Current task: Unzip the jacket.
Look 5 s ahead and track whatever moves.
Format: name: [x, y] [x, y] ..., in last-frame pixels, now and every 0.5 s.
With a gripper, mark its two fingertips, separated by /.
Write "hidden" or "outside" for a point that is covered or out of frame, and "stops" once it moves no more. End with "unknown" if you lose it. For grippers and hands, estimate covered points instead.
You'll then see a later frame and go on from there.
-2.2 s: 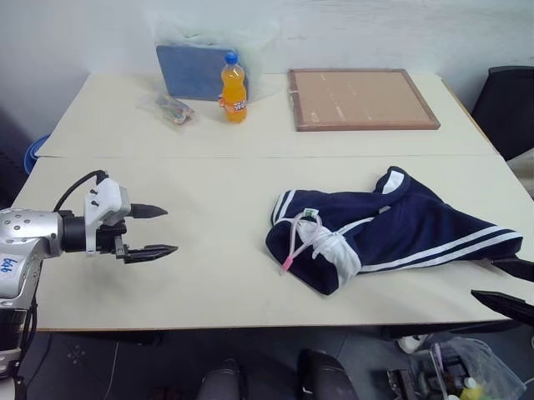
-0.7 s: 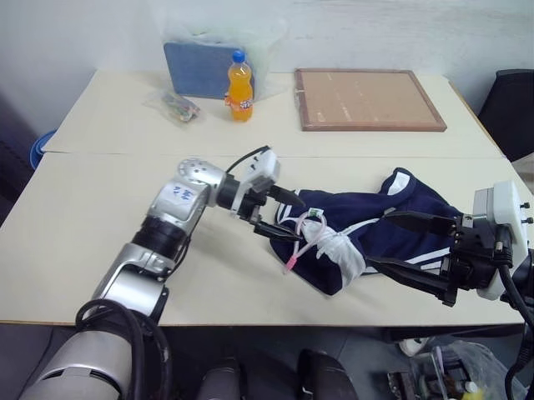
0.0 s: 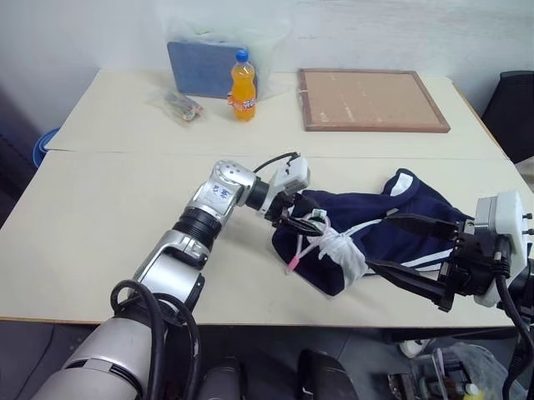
pink loop strap: [309, 238] [293, 227] [185, 210] [100, 222] [96, 226] [93, 229] [93, 231] [94, 230] [90, 233] [93, 230] [95, 228]
navy jacket with white stripes: [390, 233] [387, 232] [388, 232] [389, 233] [391, 234] [387, 232] [386, 231] [388, 233] [350, 241] [331, 250] [323, 254]
paper hang tags: [391, 212] [388, 210] hidden hidden hidden [387, 210] [386, 211] [387, 216] [356, 225] [340, 234] [333, 238]
left gripper: [322, 213]/[323, 233] [301, 203]/[301, 210] [172, 194]/[172, 198] [72, 215]/[75, 220] [88, 166]/[120, 175] [276, 200]/[286, 237] [347, 257]/[342, 292] [336, 271]/[335, 282] [278, 254]/[277, 259] [258, 256]/[256, 261] [254, 259]/[248, 273]
right gripper: [383, 218]/[364, 262] [375, 221]/[356, 262] [349, 214]/[336, 257] [330, 209]/[322, 254] [375, 212]/[364, 254] [453, 227]/[437, 271] [481, 227]/[471, 272] [492, 251]/[489, 265] [449, 285]/[448, 291] [418, 315]/[417, 320] [405, 333]/[404, 339]

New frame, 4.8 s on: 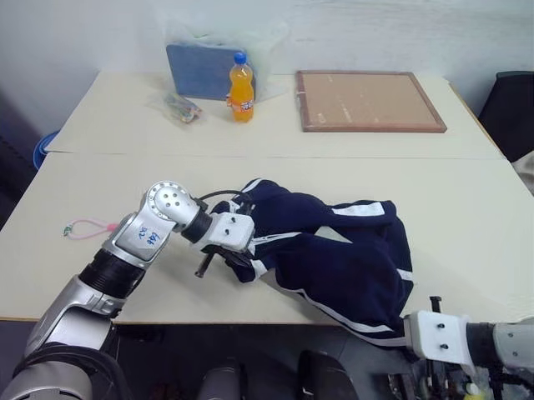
pink loop strap: [95, 228] [96, 227] [94, 227] [93, 228] [93, 228] [92, 227] [87, 231] [80, 236] [81, 236] [85, 233] [90, 230]
navy jacket with white stripes: [324, 254] [323, 254] [329, 288] [328, 285] [327, 286] [325, 280] [321, 277] [322, 269] [323, 263] [325, 263] [327, 263]
paper hang tags: [334, 238] [333, 238] [354, 283] [351, 282] [354, 288] [354, 288] [351, 283] [350, 248] [348, 239] [351, 241] [353, 240]
left gripper: [253, 260]/[251, 266] [255, 257]/[243, 284] [253, 225]/[245, 251] [265, 213]/[256, 237] [268, 198]/[261, 222] [265, 207]/[262, 227] [262, 216]/[260, 223] [251, 205]/[249, 211] [250, 193]/[246, 207] [255, 189]/[249, 217] [262, 211]/[253, 241]
right gripper: [404, 332]/[403, 338] [406, 334]/[406, 340] [400, 397]/[400, 398] [400, 304]/[397, 327] [416, 210]/[410, 255] [390, 231]/[385, 261] [378, 225]/[376, 234] [367, 195]/[367, 200] [366, 190]/[364, 206] [367, 194]/[361, 226] [362, 213]/[352, 254]

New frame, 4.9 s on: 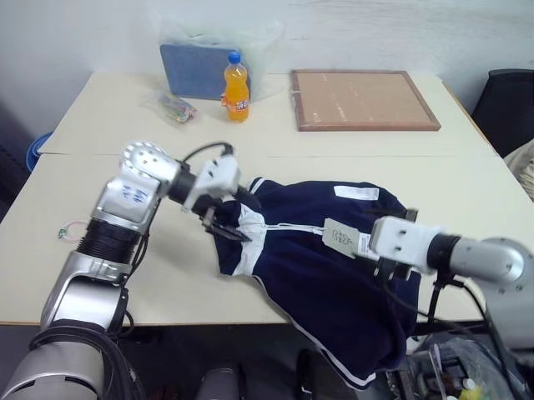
paper hang tags: [353, 241] [354, 236] [355, 232] [358, 232] [361, 235] [362, 234] [361, 233] [361, 231] [410, 213] hidden [484, 219]
left gripper: [261, 207]/[252, 240] [265, 226]/[259, 245] [269, 245]/[266, 250] stops
right gripper: [364, 212]/[353, 254] [357, 219]/[347, 253] [350, 227]/[340, 252] [349, 228]/[347, 236] [359, 232]/[355, 239] [358, 225]/[348, 236] [346, 220]/[334, 237] [354, 224]/[349, 232] [409, 214]/[406, 219] outside [491, 224]/[491, 229]

